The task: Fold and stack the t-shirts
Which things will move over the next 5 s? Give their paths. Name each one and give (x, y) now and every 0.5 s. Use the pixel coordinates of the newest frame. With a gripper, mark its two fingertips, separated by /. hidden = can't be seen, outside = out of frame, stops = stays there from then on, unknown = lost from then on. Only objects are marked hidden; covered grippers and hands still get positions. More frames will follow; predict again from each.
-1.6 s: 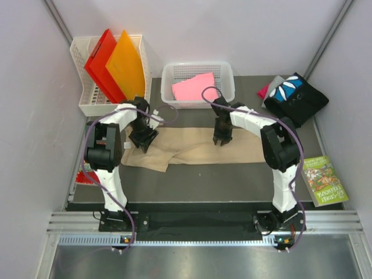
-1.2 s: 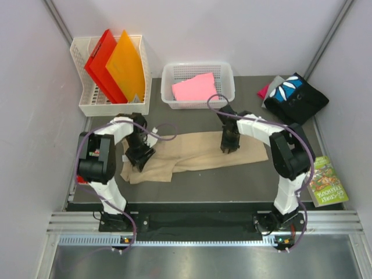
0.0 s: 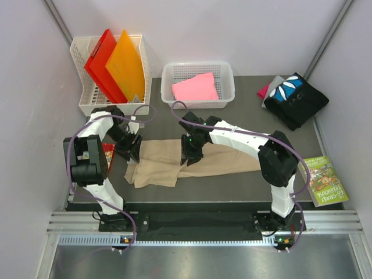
robot's left gripper: (130, 160)/(139, 162) (132, 153)/(141, 155) (132, 152)/(142, 155) (134, 155)/(144, 158) (137, 162)/(147, 165) (138, 160)/(148, 163) (140, 159)/(145, 161) (141, 160)/(144, 161) (142, 160)/(142, 160) stops
robot's right gripper: (182, 164)/(187, 165) (179, 170)/(184, 171) (181, 170)/(183, 170) (182, 160)/(182, 160) (181, 156)/(183, 157) (183, 166)/(188, 167) (178, 163)/(182, 164) (178, 165)/(181, 166) (175, 169)/(179, 170) (177, 168)/(178, 169) (179, 170)/(179, 170)

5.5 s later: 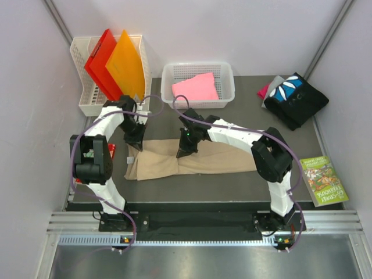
robot's left gripper: (142, 150)/(142, 150) (142, 153)/(142, 153) (140, 155)/(140, 155) (131, 151)/(136, 152) (130, 142)/(146, 145) (157, 158)/(169, 164) (154, 162)/(166, 170) (154, 162)/(166, 169) (154, 162)/(166, 169) (151, 161)/(164, 169) (149, 161)/(161, 168)
robot's right gripper: (178, 156)/(178, 156) (177, 151)/(177, 151) (182, 149)/(182, 149) (184, 151)/(184, 151) (185, 149)/(194, 150) (203, 143)/(215, 146) (237, 143)/(248, 147) (260, 148)/(272, 152) (265, 151)/(277, 154) (262, 152)/(271, 154) (263, 152)/(263, 152)

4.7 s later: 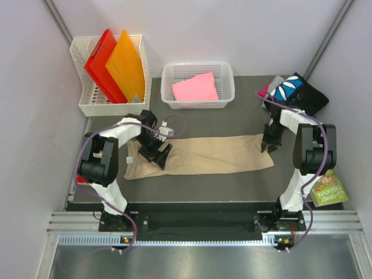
beige t-shirt: (198, 156) (197, 156) (200, 156) (201, 156) (201, 156) (201, 156) (206, 156) (208, 155) (199, 156) (193, 156) (191, 156)
robot's left gripper: (151, 161)/(163, 169) (146, 161)/(159, 168) (146, 160)/(158, 168) (145, 160)/(158, 168) (142, 159)/(155, 166) (141, 160)/(154, 167) (147, 147)/(158, 154) (138, 148)/(150, 154) (130, 152)/(143, 158) stops
robot's right gripper: (263, 152)/(266, 153) (264, 152)/(264, 152) (272, 150)/(272, 150) (266, 148)/(282, 154) (267, 150)/(276, 153) (268, 151)/(268, 152) (279, 148)/(279, 148) (267, 140)/(267, 140) (234, 136)/(234, 136) (217, 143)/(217, 143) (207, 146)/(207, 146)

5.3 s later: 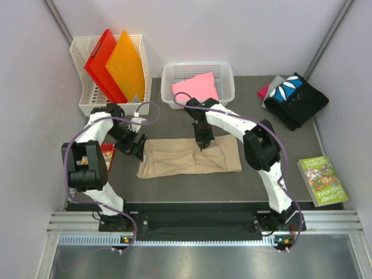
robot's left gripper: (130, 155)/(143, 160) (130, 155)/(143, 160) (130, 155)/(143, 161) (130, 155)/(143, 160) (131, 152)/(144, 158) (132, 152)/(145, 158) (131, 152)/(144, 158) (132, 152)/(144, 159) (185, 147)/(194, 158) (203, 152)/(211, 163) (202, 155)/(210, 166)
robot's right gripper: (203, 150)/(203, 150) (196, 146)/(206, 145) (217, 156)/(226, 156) (208, 155)/(215, 155) (234, 143)/(246, 148) (226, 156)/(234, 162) (228, 161)/(230, 163) (233, 152)/(241, 158) (237, 150)/(244, 156) (238, 152)/(243, 157) (236, 151)/(241, 157)

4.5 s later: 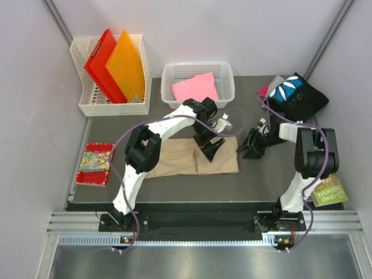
beige t-shirt: (189, 157) (189, 157) (189, 157) (191, 157) (196, 156) (206, 154) (207, 154) (205, 154) (202, 154) (200, 154) (198, 155)
robot's left gripper: (204, 151)/(212, 162) (202, 155)/(209, 166) (201, 155)/(207, 166) (201, 155)/(207, 167) (199, 146)/(206, 158) (157, 123)/(167, 130) (130, 136)/(141, 143) (127, 138)/(137, 145) (126, 140)/(136, 147) stops
robot's right gripper: (238, 151)/(243, 157) (235, 151)/(241, 157) (229, 155)/(231, 158) (234, 156)/(234, 156) (239, 154)/(239, 155) (254, 147)/(254, 147) (255, 136)/(255, 136) (218, 144)/(218, 144) (204, 139)/(204, 139) (194, 150)/(194, 150) (189, 151)/(189, 151)

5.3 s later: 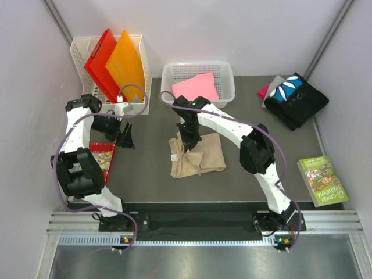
robot's left gripper: (125, 140)/(135, 147) (127, 147)/(136, 153) (126, 147)/(136, 153) (125, 147)/(136, 153) (125, 147)/(135, 153) (125, 147)/(135, 153) (122, 144)/(133, 151) (120, 142)/(132, 149) (139, 148)/(150, 155) (161, 148)/(172, 151) (165, 146)/(174, 148)
robot's right gripper: (186, 152)/(187, 152) (174, 160)/(178, 160) (163, 159)/(172, 159) (186, 150)/(194, 152) (173, 169)/(181, 170) (170, 177)/(176, 179) (170, 178)/(175, 180) (161, 143)/(165, 145) (178, 140)/(182, 143) (208, 136)/(211, 138) (209, 141)/(212, 143)

